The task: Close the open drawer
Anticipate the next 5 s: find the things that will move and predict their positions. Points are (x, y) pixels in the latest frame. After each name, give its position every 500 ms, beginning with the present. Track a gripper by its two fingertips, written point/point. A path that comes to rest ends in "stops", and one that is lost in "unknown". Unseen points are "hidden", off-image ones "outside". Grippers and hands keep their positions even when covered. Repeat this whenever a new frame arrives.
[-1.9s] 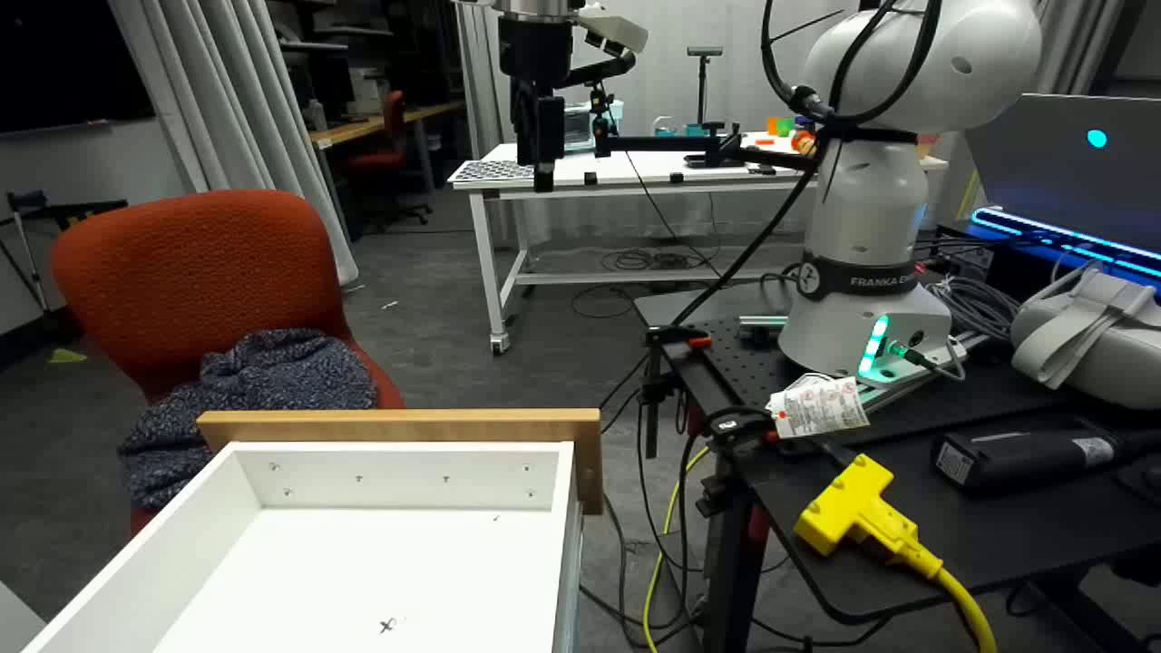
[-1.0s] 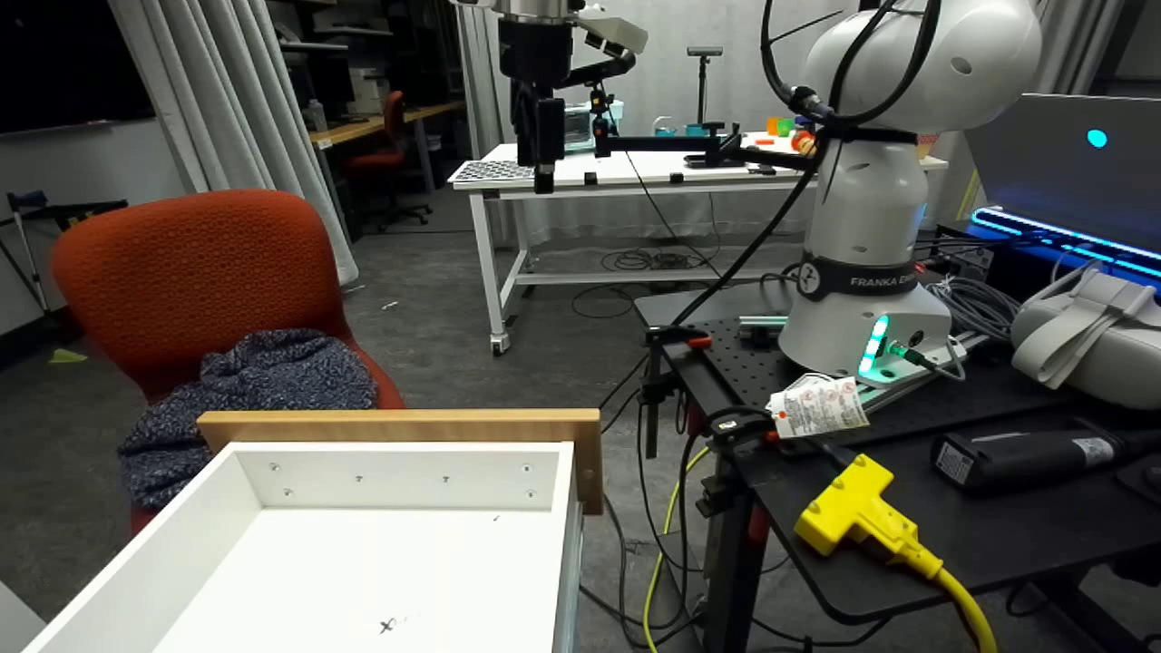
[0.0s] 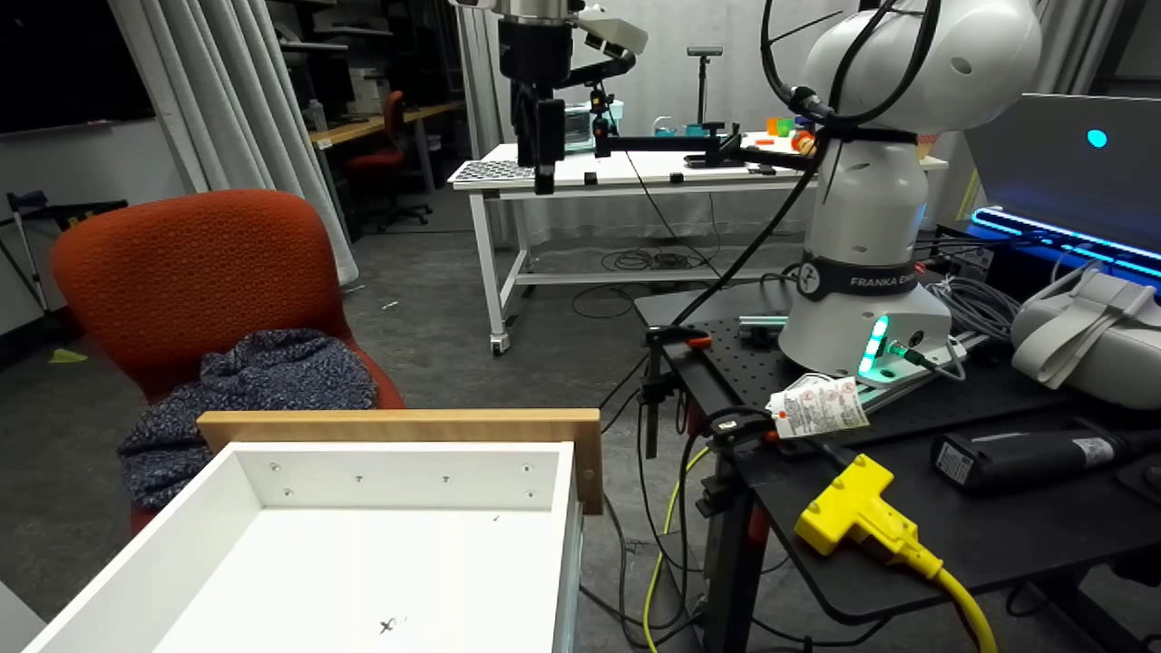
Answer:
gripper: (525, 166)/(542, 192) (526, 167)/(542, 193) (527, 168)/(542, 193) (527, 168)/(542, 193) (529, 171)/(545, 197) (516, 152)/(532, 177) (503, 135)/(519, 159) (488, 146)/(506, 171) (468, 204)/(484, 235) (466, 255)/(481, 290) (471, 269)/(485, 305)

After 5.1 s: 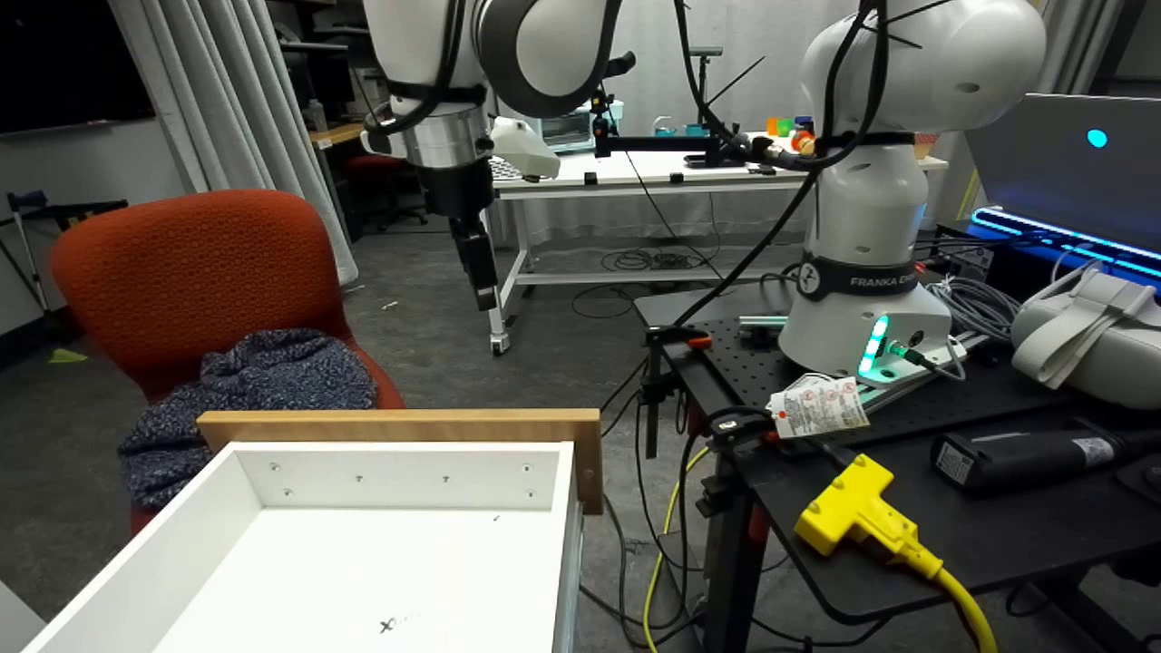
white drawer with wooden front: (356, 541) (356, 541) (356, 541) (356, 541) (356, 541) (353, 545) (349, 551) (342, 564) (332, 582) (324, 594) (321, 601)
gripper: (471, 271)/(486, 306) (444, 288)/(458, 326) (413, 321)/(423, 361) (409, 359)/(411, 381) (402, 391)/(402, 391) (395, 412)/(395, 412) (393, 432)/(392, 433) (380, 459)/(379, 459) (367, 489)/(367, 489) (371, 504)/(371, 504) (381, 506)/(381, 507)

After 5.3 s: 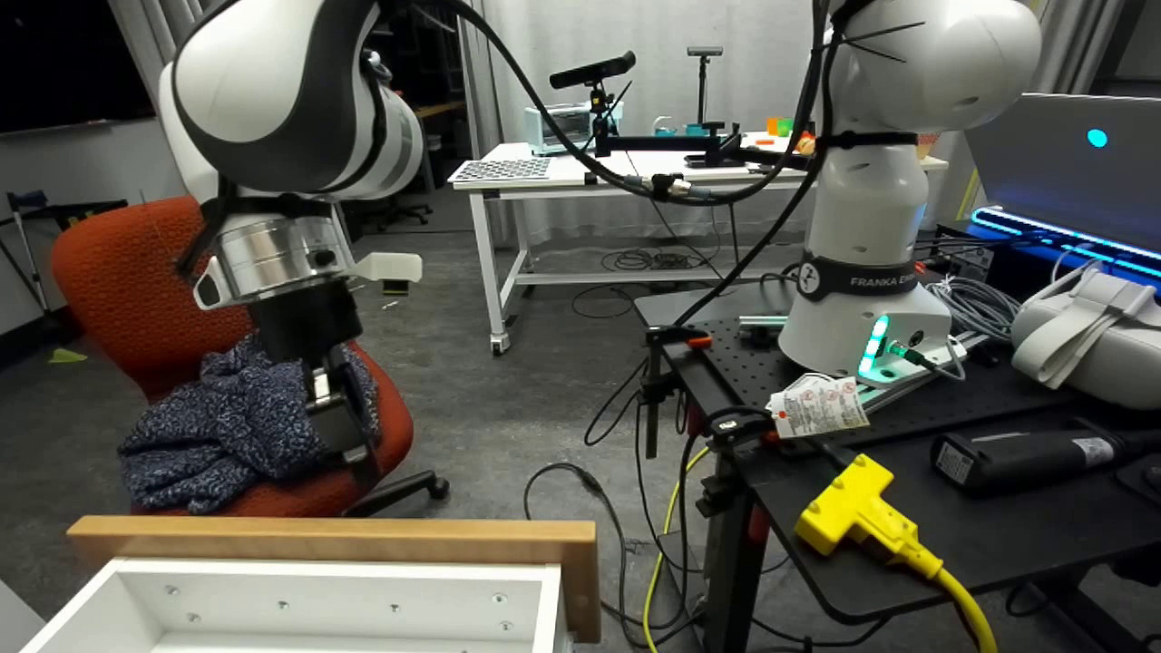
gripper: (372, 480)/(372, 480) (406, 402)/(407, 402) (414, 401)/(414, 401) (398, 423)/(398, 423) (394, 442)/(394, 442) (394, 444)/(394, 445) (395, 446)/(395, 446) (405, 479)/(405, 480) (334, 540)/(334, 541) (264, 638)/(264, 639) outside

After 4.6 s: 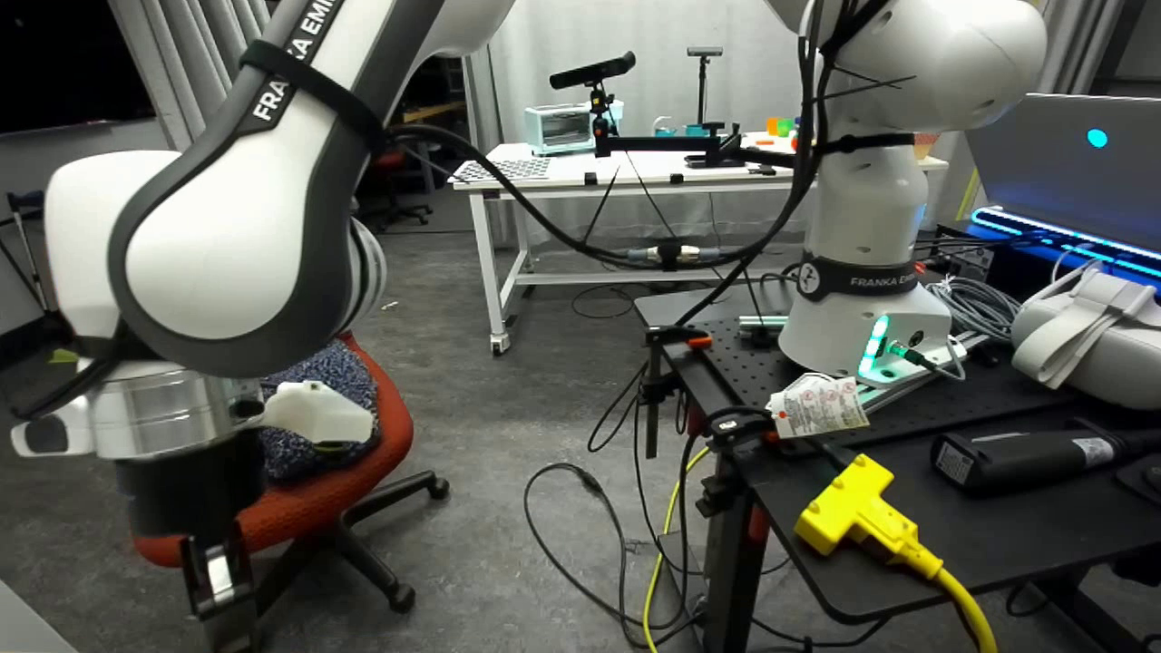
gripper: outside outside outside outside outside (236, 548)/(236, 548) (275, 442)/(275, 442) (302, 391)/(305, 392) (293, 366)/(337, 383) (268, 347)/(339, 373) (264, 349)/(334, 377)

